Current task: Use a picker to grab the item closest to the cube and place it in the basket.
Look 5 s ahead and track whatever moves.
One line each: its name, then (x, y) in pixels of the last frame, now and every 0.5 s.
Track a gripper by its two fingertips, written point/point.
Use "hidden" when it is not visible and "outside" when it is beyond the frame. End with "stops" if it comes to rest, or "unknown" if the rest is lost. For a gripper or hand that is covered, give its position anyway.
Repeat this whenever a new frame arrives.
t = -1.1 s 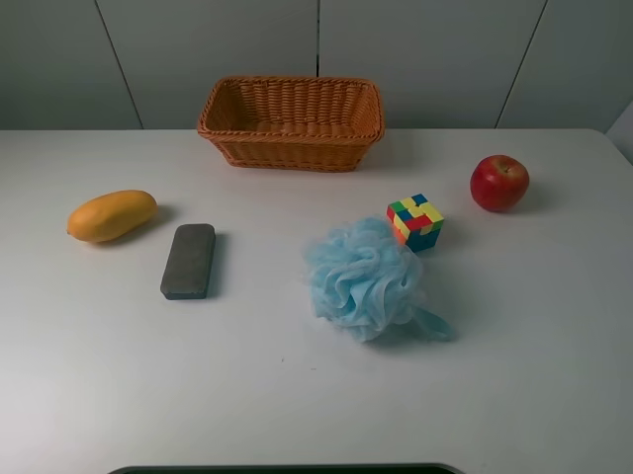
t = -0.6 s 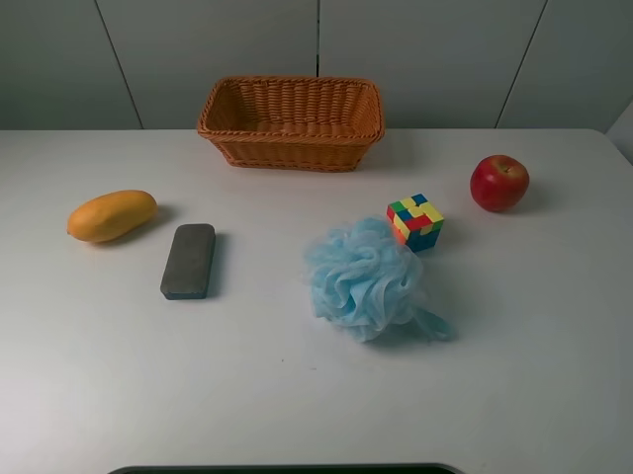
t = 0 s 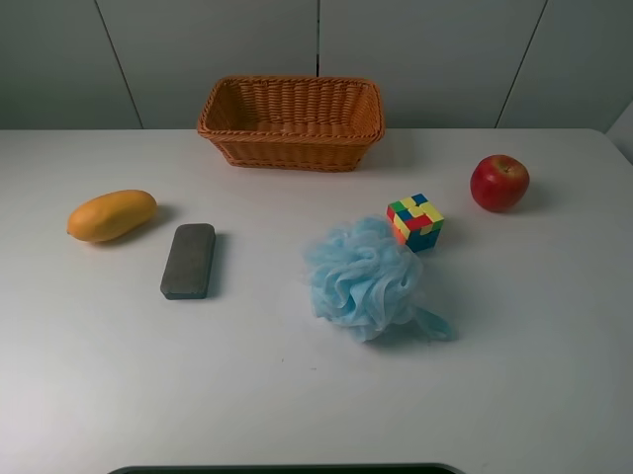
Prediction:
blue mesh bath sponge: (366, 280) (366, 280) (366, 280) (360, 287) (353, 294) (325, 237) (293, 167) (262, 97) (259, 91) (263, 101) (265, 106)
black robot gripper: outside (427, 148)/(440, 163) (358, 252)/(393, 237) (345, 277)/(372, 265) (344, 287)/(356, 284) (312, 234)/(324, 233) (275, 170)/(289, 168) (238, 106)/(254, 103) outside outside outside

